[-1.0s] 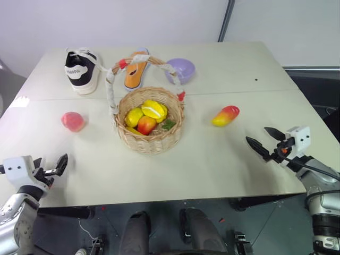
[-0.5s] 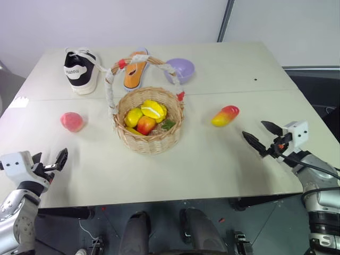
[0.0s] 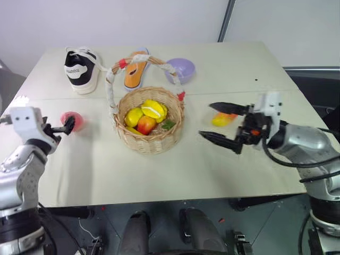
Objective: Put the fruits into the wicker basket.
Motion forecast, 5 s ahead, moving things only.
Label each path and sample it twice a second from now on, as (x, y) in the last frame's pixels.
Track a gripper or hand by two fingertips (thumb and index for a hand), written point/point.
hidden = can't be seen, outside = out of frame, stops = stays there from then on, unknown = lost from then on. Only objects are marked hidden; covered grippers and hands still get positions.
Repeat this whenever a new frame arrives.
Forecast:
pink peach: (73, 122) (73, 122) (71, 120) (102, 114) (150, 124) (169, 125) (169, 125) (168, 124) (168, 124) hidden (167, 124)
red and yellow mango: (226, 116) (226, 116) (226, 116) (229, 117) (229, 117) (229, 117) (230, 113) (231, 109) (206, 107) (158, 111) (150, 105)
left gripper: (47, 117)/(73, 116) (59, 114)/(84, 114) (64, 117)/(78, 120) (91, 108)/(110, 119) (141, 105)/(159, 124) (137, 104)/(153, 123) (135, 108)/(150, 128) (133, 112)/(148, 133) (115, 115)/(131, 133) (104, 118)/(122, 135) (108, 118)/(126, 135)
right gripper: (199, 132)/(209, 105) (177, 139)/(186, 111) (174, 141)/(185, 112) (191, 130)/(202, 104) (209, 116)/(226, 99) (232, 111)/(239, 108) (232, 107)/(239, 104) (233, 104)/(239, 100) (206, 105)/(212, 99) (152, 115)/(162, 101) (150, 113)/(164, 94)
human hand: outside outside outside outside outside outside outside (315, 83)/(311, 82) (304, 82)/(300, 81) (297, 82)/(294, 80) (300, 84)/(296, 83)

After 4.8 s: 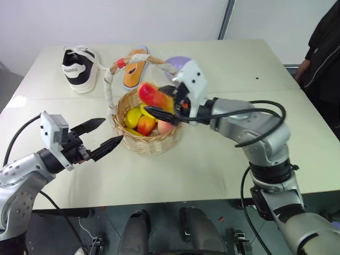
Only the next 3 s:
pink peach: (167, 124) (167, 124) (200, 111) (234, 99) (261, 99) (268, 102) (269, 102)
red and yellow mango: (158, 99) (139, 113) (179, 95) (220, 77) (250, 75) (257, 79) (258, 79)
wicker basket: (149, 116) (149, 116) (190, 100) (231, 84) (258, 83) (262, 86) (263, 87)
left gripper: (106, 118)/(124, 135) (112, 116)/(129, 134) (118, 115)/(134, 133) (124, 114)/(140, 132) (134, 112)/(149, 129) (117, 119)/(134, 132) (98, 128)/(117, 138)
right gripper: (143, 108)/(158, 89) (161, 122)/(174, 102) (209, 107)/(218, 88) (256, 92)/(263, 74) (282, 83)/(287, 75) (268, 103)/(281, 94) (221, 131)/(235, 117)
human hand: (297, 82)/(294, 81) (303, 88)/(299, 86) outside outside outside (308, 89)/(303, 88) (310, 91)/(306, 89)

